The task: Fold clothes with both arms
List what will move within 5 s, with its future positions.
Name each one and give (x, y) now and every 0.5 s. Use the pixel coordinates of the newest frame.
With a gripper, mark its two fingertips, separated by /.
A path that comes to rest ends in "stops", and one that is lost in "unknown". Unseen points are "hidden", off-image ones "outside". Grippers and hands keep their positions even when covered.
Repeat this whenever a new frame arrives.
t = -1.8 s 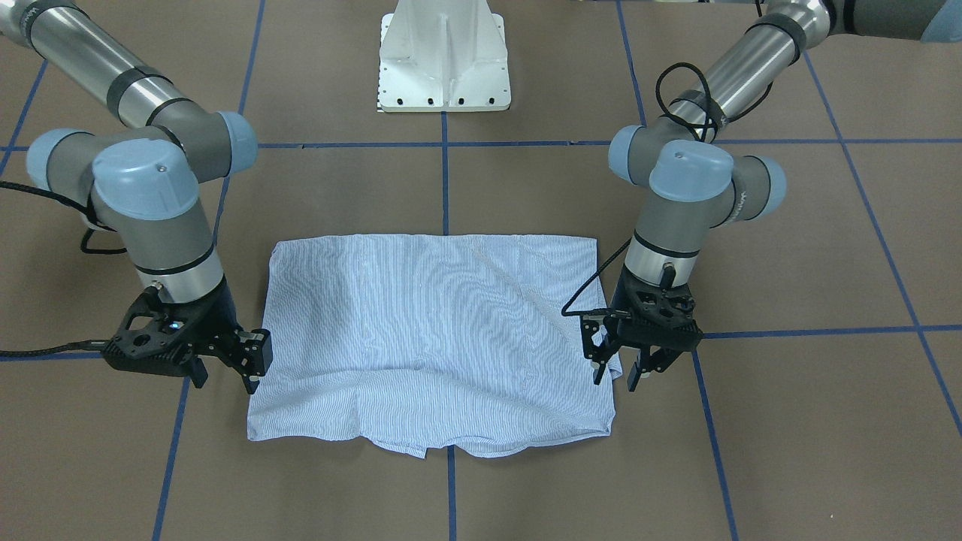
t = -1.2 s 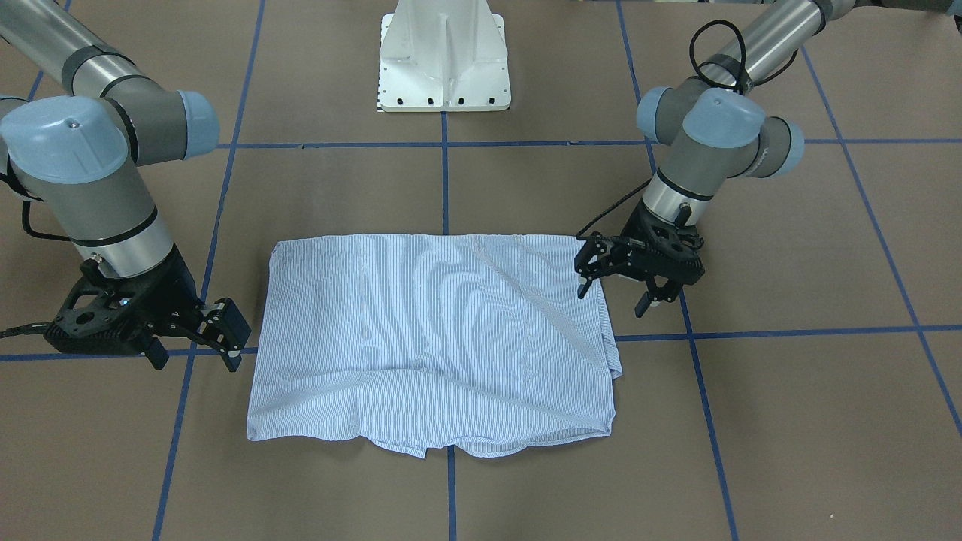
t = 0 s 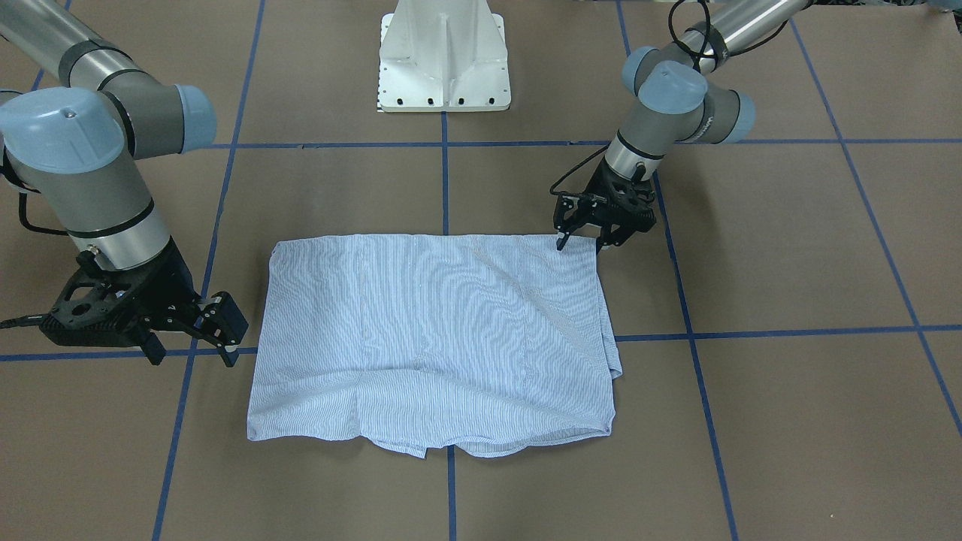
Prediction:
light blue striped garment: (436, 341) (458, 336) (480, 332) (523, 360) (557, 390) stops
robot's left gripper: (591, 257)/(557, 247) (584, 249)/(568, 245) (623, 252)/(622, 252) (717, 384)/(716, 383) (719, 499)/(718, 499) (731, 500)/(684, 491) (753, 438)/(688, 419) (756, 430)/(691, 410) stops
robot's right gripper: (231, 363)/(163, 361) (232, 363)/(164, 361) (241, 359)/(174, 357) (253, 352)/(187, 351) (293, 331)/(229, 330) (374, 291)/(316, 283) (431, 247)/(388, 230) (442, 239)/(410, 222) (452, 254)/(423, 238) (455, 264)/(427, 248) (456, 270)/(430, 256)

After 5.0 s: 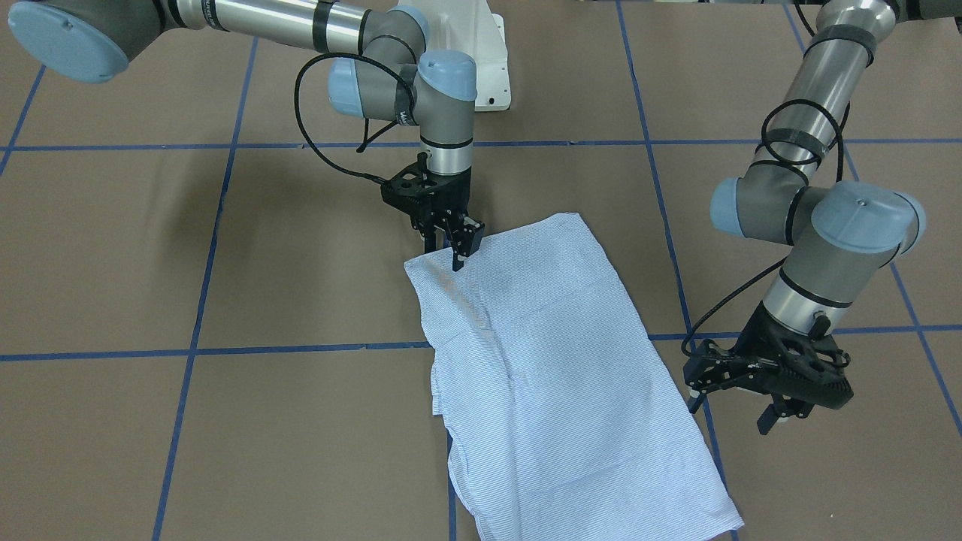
light blue striped garment: (558, 391) (558, 391) (558, 391) (559, 391) (559, 390) (558, 389) (555, 387) (552, 385) (541, 372) (511, 335) (481, 298)
robot's left gripper: (757, 430)/(692, 410) (757, 429)/(693, 409) (757, 429)/(693, 409) (756, 428)/(691, 408) (737, 368)/(677, 349) (683, 241)/(637, 226) (611, 207)/(579, 205) (580, 219)/(555, 221) (569, 224)/(547, 227) (550, 218)/(550, 218) (516, 165)/(516, 165)
robot's right gripper: (456, 270)/(430, 256) (455, 272)/(430, 258) (457, 272)/(441, 263) (455, 267)/(454, 266) (460, 259)/(458, 259) (459, 258)/(457, 257) (450, 256)/(449, 256) (447, 255)/(445, 255) (446, 256)/(445, 255) (436, 247)/(434, 247) (413, 159)/(411, 159)

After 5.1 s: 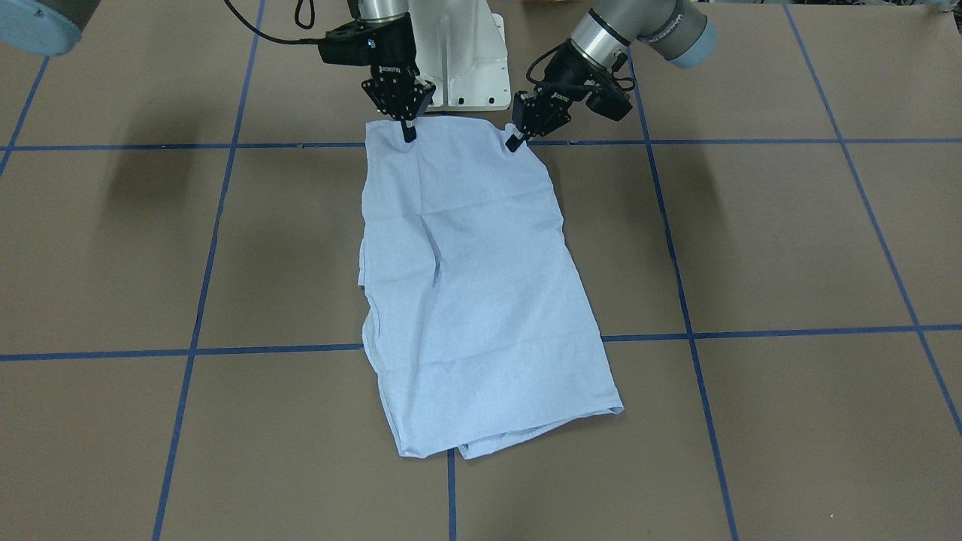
light blue striped garment: (475, 292) (469, 274) (463, 256) (469, 279) (478, 313) (483, 323) stops
robot's left gripper: (510, 150)/(509, 150) (509, 90)/(508, 89) (512, 116)/(511, 116) (534, 207)/(534, 207) (559, 293)/(559, 293) (580, 342)/(580, 342) (619, 361)/(587, 361) (698, 336)/(637, 321) (851, 280)/(781, 258) outside outside
robot's right gripper: (409, 142)/(407, 142) (387, 94)/(385, 94) (392, 132)/(390, 131) (397, 200)/(395, 199) (431, 300)/(429, 299) (435, 348)/(432, 347) (443, 364)/(414, 354) (363, 348)/(298, 334) (112, 282)/(34, 283) outside outside

